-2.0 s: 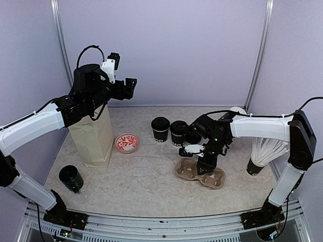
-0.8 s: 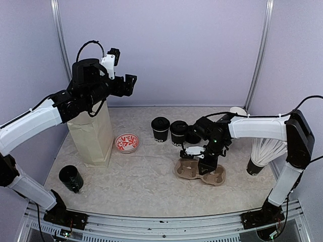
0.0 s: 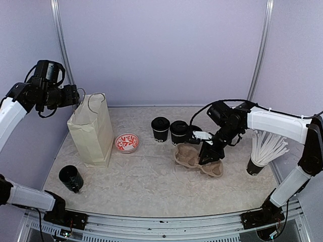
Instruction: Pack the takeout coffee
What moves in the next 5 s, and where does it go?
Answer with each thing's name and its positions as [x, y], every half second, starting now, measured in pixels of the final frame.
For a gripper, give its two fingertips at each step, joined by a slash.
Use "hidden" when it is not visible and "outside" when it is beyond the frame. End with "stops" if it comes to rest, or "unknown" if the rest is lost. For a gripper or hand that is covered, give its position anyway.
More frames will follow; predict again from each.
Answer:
cream paper bag: [92, 131] [93, 130] [95, 124] [105, 109] [133, 130] [157, 155] [163, 158] [168, 162] stops
brown cardboard cup carrier: [198, 160] [198, 155] [197, 151] [193, 121] [193, 93] [191, 86] [182, 100] [173, 113] [167, 121] [164, 125] [165, 128]
robot's left gripper: [62, 100]/[78, 96] [74, 108]/[86, 107] [81, 105]/[81, 105] [80, 79]/[80, 79] [125, 105]/[125, 105] [156, 128]/[156, 128] [169, 135]/[170, 135] [165, 121]/[170, 129] [157, 109]/[162, 115] [158, 110]/[162, 115] [130, 113]/[136, 122]
robot's right gripper: [200, 163]/[200, 158] [201, 158]/[200, 153] [201, 155]/[201, 149] [197, 132]/[197, 127] [200, 94]/[199, 86] [202, 97]/[198, 87] [189, 117]/[184, 108] [182, 123]/[177, 114] [177, 127]/[172, 119] [172, 131]/[168, 124] [172, 132]/[168, 126]

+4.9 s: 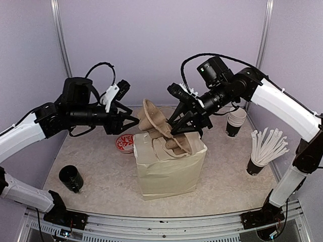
cream paper bag: [169, 163] [169, 163] [169, 163] [170, 163] [173, 169] [174, 171] [174, 171] [173, 170] [173, 168] [177, 165] [177, 163]
brown cardboard cup carrier: [165, 128] [166, 129] [166, 124] [172, 130] [175, 135] [177, 138] [178, 143] [177, 146] [175, 149] [177, 151] [178, 152]
robot's left gripper: [132, 113]/[139, 122] [143, 126]/[147, 140] [155, 137]/[157, 151] [163, 151]/[163, 165] [138, 108]/[142, 128] [142, 89]/[153, 97] [158, 110]/[165, 119] [170, 118]/[170, 119] [172, 116]/[172, 116] [165, 106]/[165, 106] [166, 106]/[166, 106]
robot's right gripper: [172, 133]/[168, 126] [173, 132]/[170, 126] [174, 127]/[171, 121] [176, 133]/[174, 127] [181, 138]/[177, 131] [184, 142]/[180, 135] [183, 148]/[179, 141] [183, 151]/[179, 143] [178, 151]/[175, 144] [182, 154]/[178, 146] [183, 154]/[179, 146]

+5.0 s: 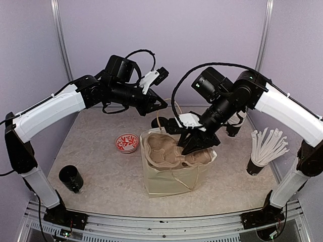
cream paper bag: [177, 162] [174, 162] [174, 161] [184, 194] [184, 193] [176, 163] [166, 157] [153, 152] stops
brown cardboard cup carrier: [178, 152] hidden hidden [177, 194] [177, 187] hidden hidden hidden hidden hidden hidden
robot's left gripper: [166, 106]/[166, 106] [168, 109]/[168, 109] [173, 111]/[173, 111] [196, 157]/[196, 157] [195, 162]/[195, 163] [172, 120]/[172, 120] [146, 109]/[146, 110] [130, 104]/[131, 105] [119, 100]/[132, 108] [119, 96]/[133, 103] [120, 97]/[134, 105]
robot's right gripper: [183, 154]/[179, 146] [183, 149]/[181, 141] [187, 139]/[183, 127] [230, 99]/[230, 88] [224, 101]/[224, 92] [213, 109]/[214, 95] [199, 113]/[199, 99] [186, 118]/[188, 106] [181, 126]/[184, 115] [178, 130]/[182, 119] [180, 131]/[183, 122]

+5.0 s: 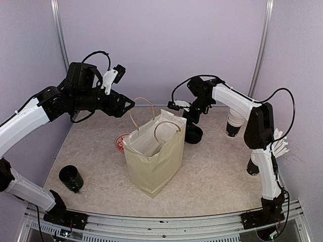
black lidded coffee cup: [179, 133] [182, 136] [193, 142] [201, 140] [202, 141] [203, 147] [204, 150] [209, 153] [214, 162] stops
stack of black lids: [193, 135] [198, 132] [207, 127] stops
robot's left gripper: [120, 96]/[134, 104] [115, 84]/[131, 91] [111, 79]/[131, 87] [109, 80]/[128, 88] [110, 83]/[130, 92] [118, 86]/[136, 97] [147, 94]/[163, 123] [193, 149]/[195, 183] [200, 145]/[199, 173] [200, 147]/[196, 171] [201, 150]/[197, 168]
robot's right gripper: [180, 131]/[183, 123] [183, 128]/[186, 120] [190, 133]/[193, 124] [195, 144]/[201, 130] [198, 146]/[205, 133] [203, 160]/[210, 146] [206, 162]/[211, 149] [213, 166]/[213, 152] [219, 174]/[214, 159] [219, 177]/[213, 163] [217, 175]/[211, 162]

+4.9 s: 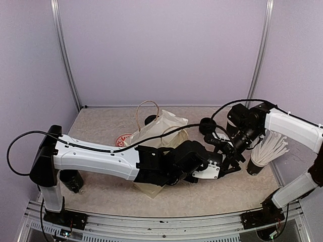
black lidded coffee cup: [212, 163] [211, 159] [209, 132] [208, 128] [208, 127] [209, 128] [209, 130] [207, 131] [214, 106] [207, 89] [193, 93]
robot's left gripper: [201, 149]/[197, 169] [199, 149]/[198, 167] [195, 128]/[203, 144] [196, 126]/[205, 141] [197, 127]/[206, 141] [197, 128]/[206, 143] [198, 129]/[206, 144] [196, 129]/[206, 147] [210, 110]/[227, 138] [124, 68]/[148, 75] [130, 106]/[147, 111]
robot's right gripper: [217, 175]/[212, 162] [216, 157]/[211, 140] [226, 126]/[224, 109] [228, 131]/[226, 115] [229, 128]/[227, 110] [228, 130]/[226, 114] [227, 134]/[223, 118] [224, 133]/[222, 120] [226, 110]/[227, 97] [221, 93]/[222, 81] [206, 96]/[205, 81]

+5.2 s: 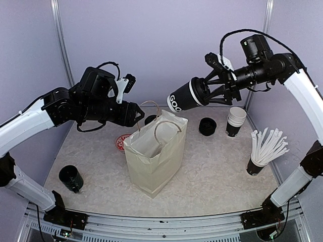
cream paper bag: [154, 152] [154, 152] [161, 154] [166, 154] [169, 156] [174, 155] [173, 152] [173, 156] [174, 161] stops
brown cardboard cup carrier: hidden hidden hidden [164, 162] [167, 161] [171, 159] stops
black lidded coffee cup: [188, 95] [187, 98] [184, 117] [184, 129] [187, 144] [190, 153] [188, 150] [187, 154] [186, 159] [183, 155] [182, 155]
robot's left gripper: [131, 112]/[144, 115] [142, 130]/[146, 131] [150, 128]/[151, 129] [159, 127]/[159, 127] [166, 131]/[166, 131] [166, 116]/[172, 126] [158, 95]/[167, 106] [150, 107]/[159, 112] [158, 128]/[166, 133] [159, 135]/[166, 140] [157, 134]/[164, 139]
robot's right gripper: [204, 100]/[203, 84] [203, 103]/[201, 86] [199, 120]/[195, 101] [198, 131]/[192, 113] [197, 148]/[188, 130] [200, 160]/[191, 141] [198, 156]/[190, 138] [196, 160]/[189, 142] [199, 167]/[192, 150] [191, 161]/[185, 144] [193, 161]/[188, 144]

